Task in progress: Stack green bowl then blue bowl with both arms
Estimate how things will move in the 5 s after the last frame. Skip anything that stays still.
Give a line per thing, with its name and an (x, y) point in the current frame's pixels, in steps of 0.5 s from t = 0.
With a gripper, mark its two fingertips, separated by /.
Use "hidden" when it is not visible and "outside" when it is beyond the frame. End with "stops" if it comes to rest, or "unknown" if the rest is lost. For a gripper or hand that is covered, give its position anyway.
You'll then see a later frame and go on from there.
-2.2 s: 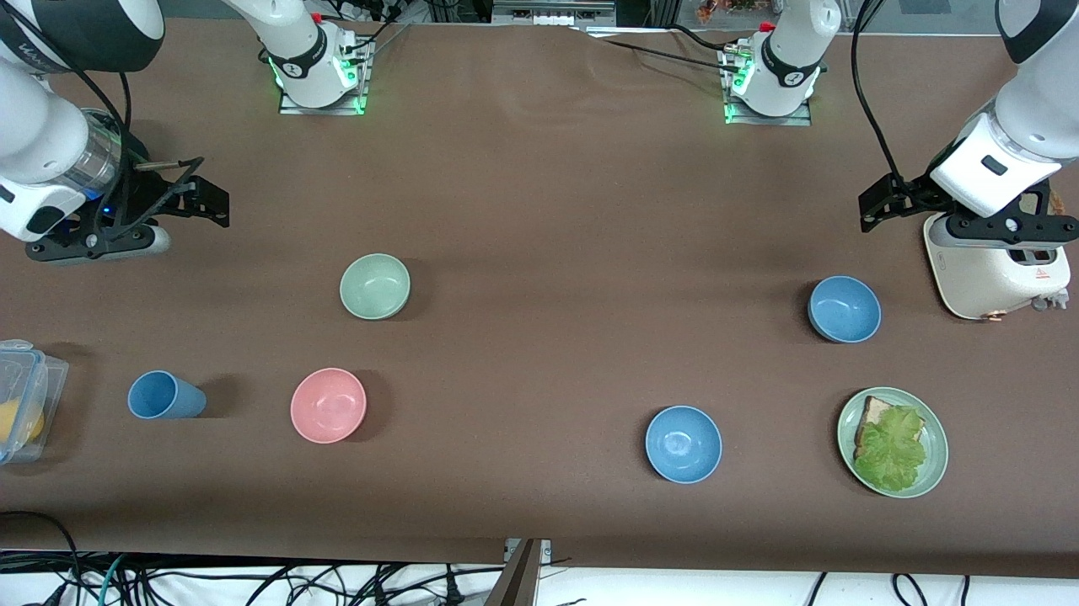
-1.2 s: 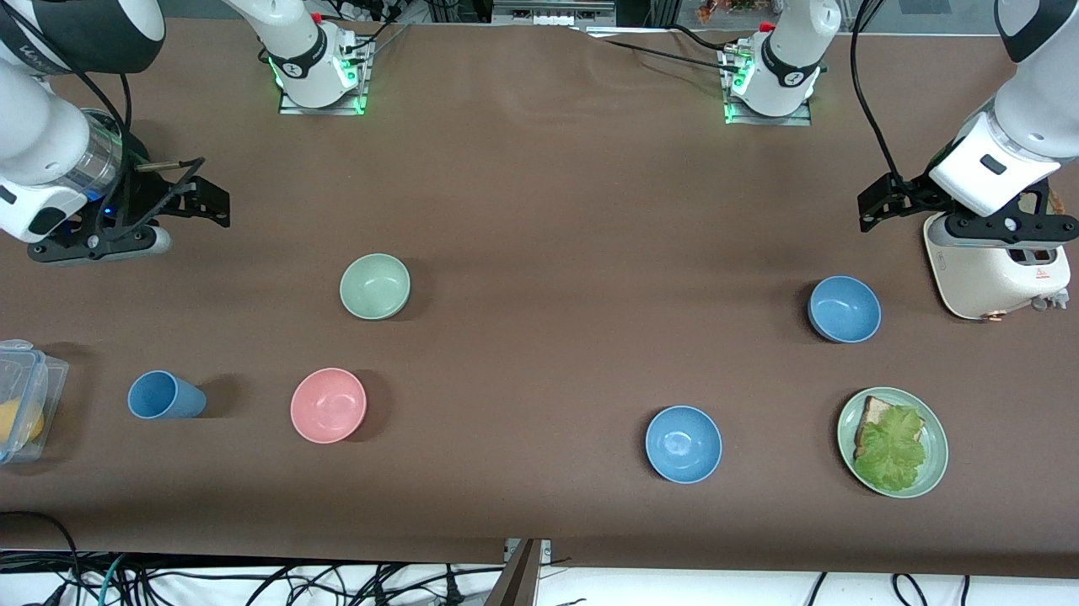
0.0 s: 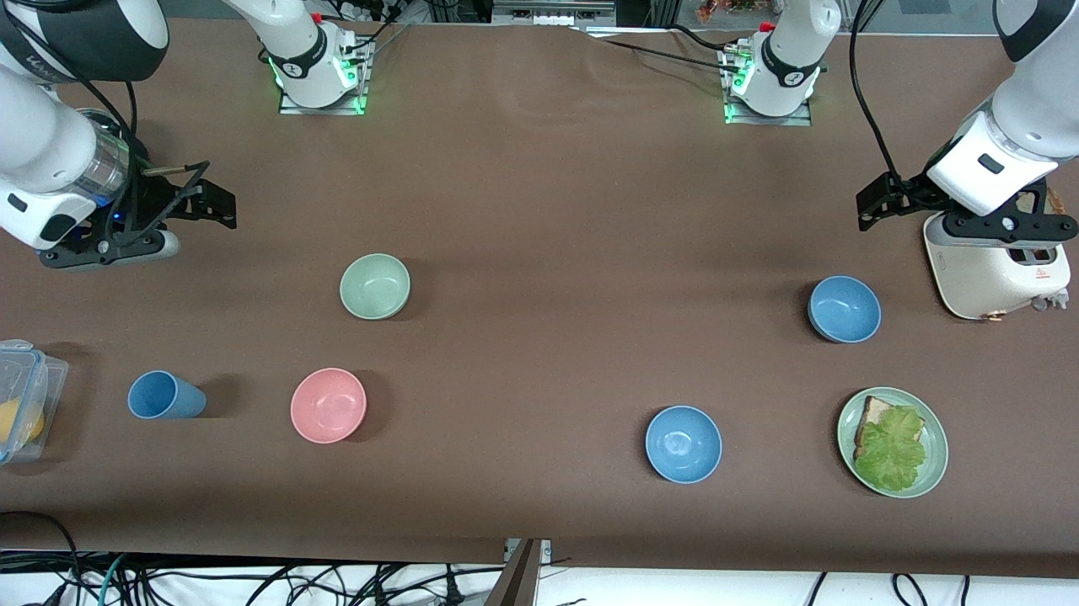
green bowl: (374, 286) (374, 286) (374, 286) (374, 286) (374, 286) (374, 286) (386, 287) (399, 288) (498, 299) (573, 308) (581, 315)
robot's right gripper: (169, 233)/(231, 223) (171, 233)/(233, 223) (175, 233)/(236, 223) (232, 261)/(284, 253) (285, 272)/(329, 266) (326, 285)/(368, 280) (345, 289)/(370, 287) (366, 292)/(368, 292) (468, 304)/(471, 304) (550, 306)/(552, 306) (538, 320)/(558, 321)

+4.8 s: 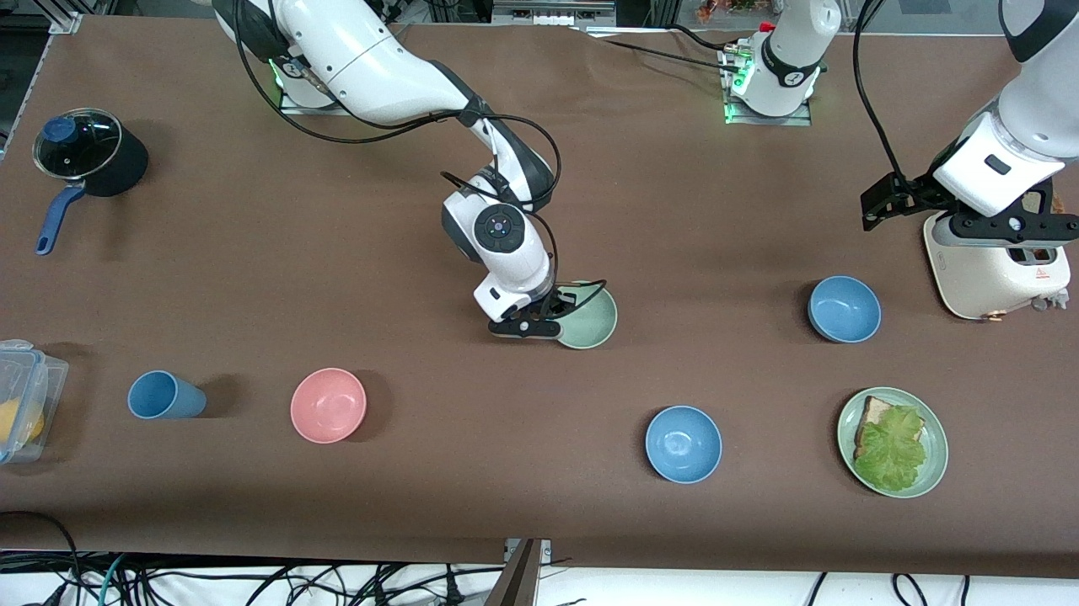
blue bowl: (843, 310) (843, 310) (843, 310) (843, 310) (843, 310) (843, 310) (842, 310) (836, 310) (805, 307) (720, 310) (636, 313)
robot's left gripper: (867, 224)/(934, 226) (867, 224)/(934, 226) (854, 218)/(919, 220) (874, 261)/(933, 264) (862, 301)/(908, 316) (850, 310)/(891, 324) (855, 317)/(874, 324) (870, 326)/(872, 326) (840, 322)/(842, 323) (731, 305)/(733, 306) (619, 326)/(621, 327)
robot's right gripper: (548, 314)/(552, 314) (486, 318)/(526, 322) (312, 287)/(367, 287) (185, 229)/(243, 223) (167, 222)/(230, 216) (141, 225)/(208, 219) (140, 225)/(207, 219) (131, 227)/(198, 223) stops

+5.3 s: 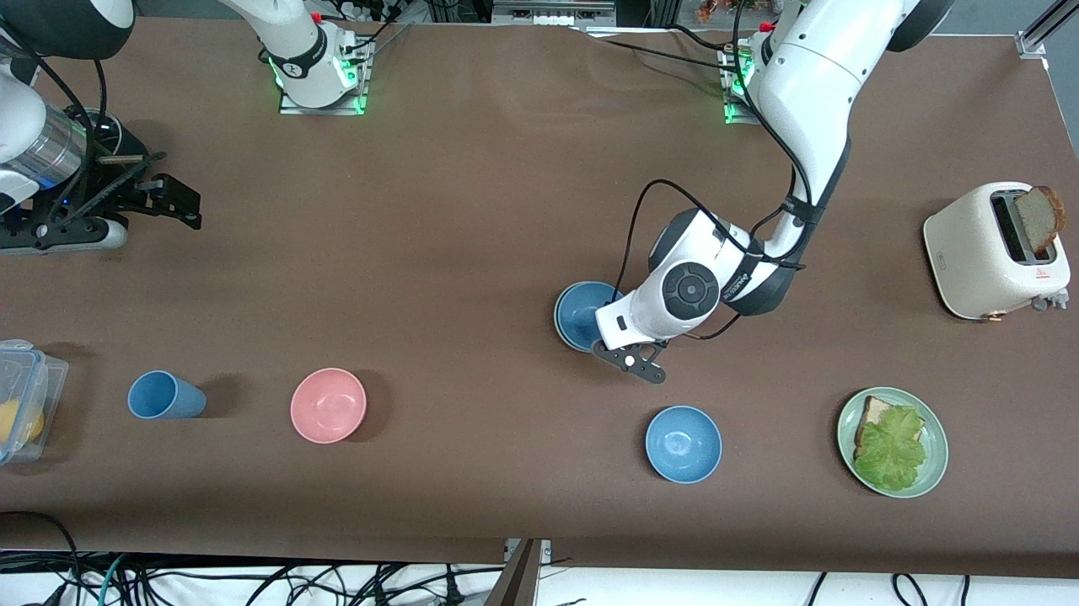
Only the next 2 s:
robot's left gripper: (622, 330)/(624, 331) (619, 326)/(621, 327) (601, 316)/(628, 331) (648, 293)/(699, 315) (828, 297)/(891, 304)

